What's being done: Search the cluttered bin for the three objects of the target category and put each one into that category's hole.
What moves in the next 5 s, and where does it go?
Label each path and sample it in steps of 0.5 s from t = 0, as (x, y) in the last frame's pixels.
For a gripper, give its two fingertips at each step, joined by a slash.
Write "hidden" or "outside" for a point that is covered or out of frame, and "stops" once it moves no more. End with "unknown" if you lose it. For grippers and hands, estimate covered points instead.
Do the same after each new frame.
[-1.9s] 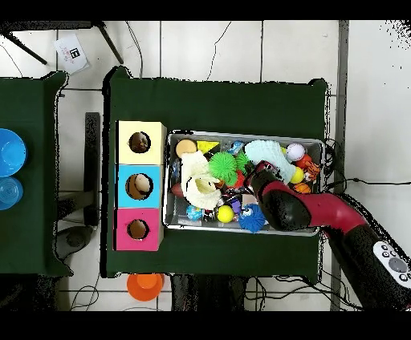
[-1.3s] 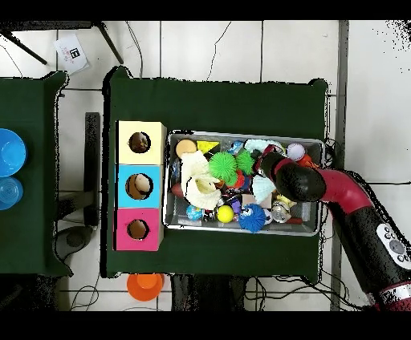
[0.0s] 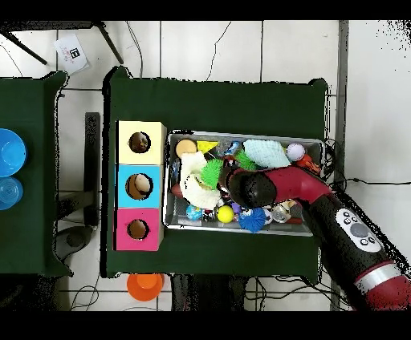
large green spiky ball: (214, 173) (211, 174) (212, 173) (217, 178) (219, 185) (221, 171) (221, 167) stops
yellow ball: (225, 214) (225, 214) (225, 214) (225, 214) (225, 214) (223, 216) hidden hidden hidden hidden (234, 209)
small globe ball: (195, 212) (195, 212) (195, 212) (194, 212) (194, 212) (192, 212) (187, 211) stops
gripper: (220, 171)/(220, 171) (219, 171)/(219, 171) (221, 172)/(221, 172) (226, 177)/(226, 177) (227, 193)/(227, 193) (219, 204)/(219, 204) (210, 210)/(210, 210) (209, 207)/(209, 207) (213, 207)/(213, 207) (225, 205)/(225, 205) (249, 187)/(249, 187)

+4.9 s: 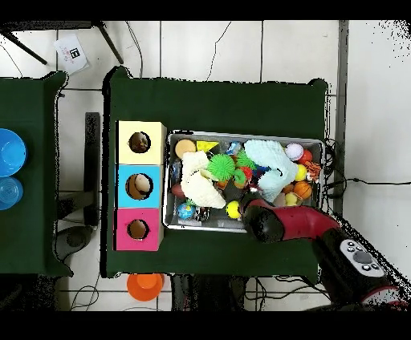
gripper: (245, 191)/(245, 191) (255, 175)/(255, 175) (256, 172)/(256, 172) (256, 175)/(256, 175) (255, 174)/(255, 174) (247, 168)/(247, 168) (239, 180)/(239, 180) (236, 204)/(238, 193) (239, 212)/(241, 200) (246, 210)/(248, 198) (251, 212)/(253, 201)

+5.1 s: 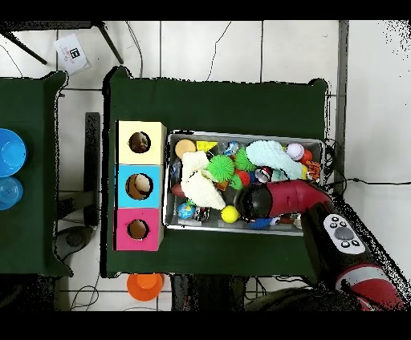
blue spiky ball: (258, 217) (258, 218) (258, 218) (258, 218) (257, 219) (256, 219) (256, 219) (249, 218) (235, 215) (220, 199) (217, 177)
colorful candy packet: (247, 214) (247, 214) (248, 214) (249, 214) (250, 213) (250, 213) (247, 212) (240, 208) (233, 202) (221, 186) (220, 163)
gripper: (250, 214)/(252, 203) (247, 217)/(250, 206) (247, 217)/(250, 206) (246, 216)/(250, 205) (246, 213)/(249, 207) (246, 209)/(246, 209) (245, 209)/(245, 209) (238, 206)/(238, 206) (235, 199)/(235, 199) (222, 183)/(222, 183) (219, 158)/(219, 158)

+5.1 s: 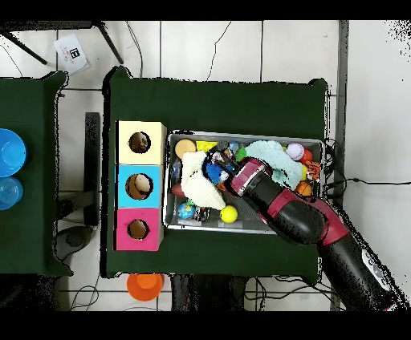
blue spiky ball: (216, 172) (216, 174) (209, 198) (209, 196) (213, 190) (214, 183) (213, 178) (202, 184) (204, 186) stops
colorful candy packet: (220, 158) (218, 161) (211, 185) (211, 185) (217, 178) (218, 171) (217, 166) (204, 173) (207, 175) (214, 176) (213, 176)
gripper: (220, 155)/(220, 155) (218, 158)/(218, 158) (209, 181)/(209, 181) (209, 181)/(209, 180) (214, 175)/(214, 175) (223, 162)/(223, 162) (214, 163)/(214, 163) (201, 172)/(201, 171) (208, 173)/(208, 173) (214, 173)/(214, 173) (213, 174)/(213, 174)

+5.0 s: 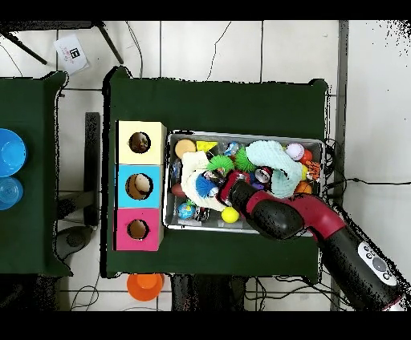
blue spiky ball: (207, 186) (205, 185) (205, 182) (204, 180) (204, 181) (202, 182) stops
colorful candy packet: (213, 176) (212, 174) (208, 169) (206, 166) (208, 162) (209, 148) (205, 146) stops
gripper: (213, 174)/(213, 174) (211, 173)/(211, 173) (209, 166)/(209, 166) (207, 163)/(207, 163) (209, 165)/(210, 163) (208, 170)/(213, 158) (212, 169)/(218, 158) (219, 157)/(226, 147) (218, 147)/(227, 137) (216, 148)/(224, 137) (208, 155)/(215, 144)

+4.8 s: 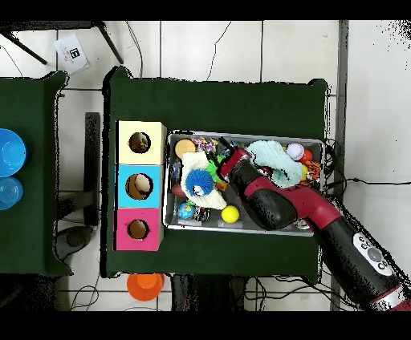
gripper: (211, 153)/(218, 142) (204, 160)/(211, 149) (208, 161)/(214, 151) (216, 153)/(223, 143) (216, 149)/(224, 139) (211, 152)/(218, 142) (209, 155)/(216, 145) (208, 154)/(215, 145) (210, 150)/(216, 144) (212, 145)/(212, 145) (208, 142)/(208, 142)

